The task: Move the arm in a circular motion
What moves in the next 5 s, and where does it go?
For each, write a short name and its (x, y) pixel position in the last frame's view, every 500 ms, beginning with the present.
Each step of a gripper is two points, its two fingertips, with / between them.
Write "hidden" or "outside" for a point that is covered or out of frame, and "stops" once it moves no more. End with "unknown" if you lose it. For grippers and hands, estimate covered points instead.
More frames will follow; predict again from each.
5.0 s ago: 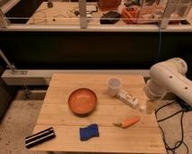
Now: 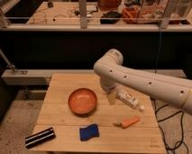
robot's right gripper: (112, 102)/(102, 84) (114, 101)/(104, 83) (119, 100)/(110, 82) (126, 101)/(117, 82) (130, 103)/(121, 84) (131, 104)/(121, 85) (133, 106)/(123, 87) (134, 107)/(123, 88) (133, 108)/(122, 89) (132, 108)/(120, 90) (131, 108)/(118, 90)

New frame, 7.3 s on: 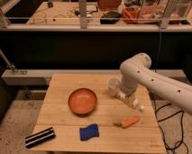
robot's right gripper: (129, 104)/(115, 87) (132, 97)/(120, 80) (142, 103)/(130, 85) (154, 115)/(142, 94) (146, 121)/(131, 99) (136, 128)/(119, 106) (122, 115)/(105, 96) (106, 105)/(90, 90) (110, 100)/(96, 84) (127, 97)/(115, 81) (146, 103)/(135, 86)

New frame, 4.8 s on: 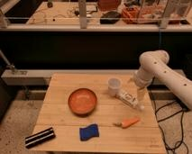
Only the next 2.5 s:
robot's right gripper: (140, 99)/(129, 82) (150, 113)/(139, 93) (145, 126)/(131, 104) (122, 125)/(106, 105) (108, 116)/(90, 100) (111, 100)/(95, 86)

